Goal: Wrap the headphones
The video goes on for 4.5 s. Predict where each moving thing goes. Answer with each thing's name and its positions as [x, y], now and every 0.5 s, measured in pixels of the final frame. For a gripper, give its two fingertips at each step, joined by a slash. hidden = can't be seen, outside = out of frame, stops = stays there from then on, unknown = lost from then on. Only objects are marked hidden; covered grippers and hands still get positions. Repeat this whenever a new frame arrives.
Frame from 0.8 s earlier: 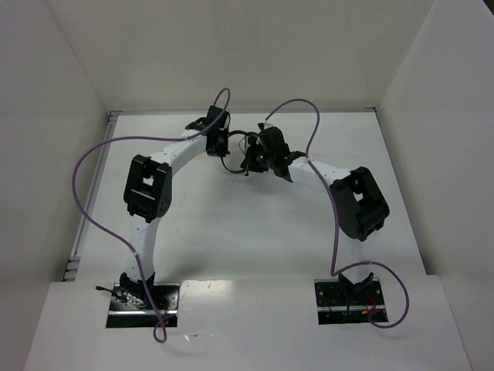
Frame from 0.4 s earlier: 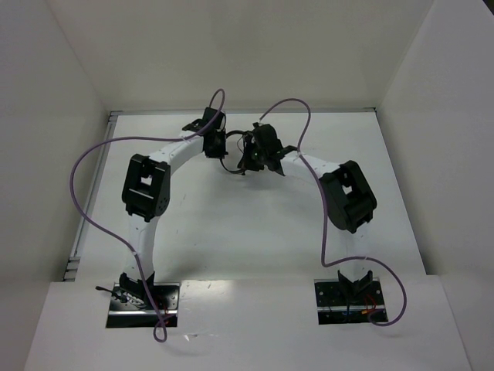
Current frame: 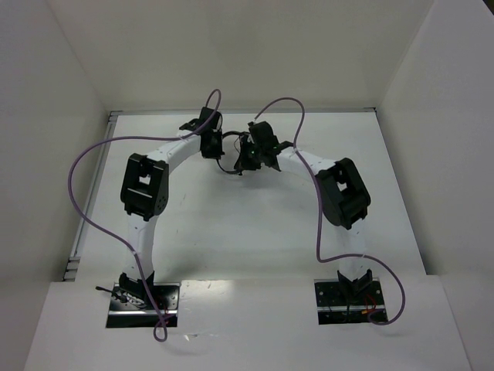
black headphones: [239, 152] [242, 155] [240, 152] [237, 138] [235, 144] [227, 175] [227, 185] stops
robot's left gripper: [219, 157]/[219, 157] [223, 160]/[223, 160] [221, 157]/[221, 157] [218, 142]/[218, 142] [215, 146]/[215, 146] [207, 177]/[207, 177] [205, 182]/[206, 183] [199, 177]/[209, 181] [182, 158]/[206, 165] [176, 188]/[201, 192]
robot's right gripper: [235, 168]/[235, 168] [242, 170]/[243, 170] [242, 175]/[244, 176] [250, 190]/[257, 191] [257, 170]/[280, 173] [272, 166]/[297, 167] [275, 174]/[300, 174] [272, 174]/[297, 173] [267, 177]/[291, 174] [269, 185]/[292, 181]

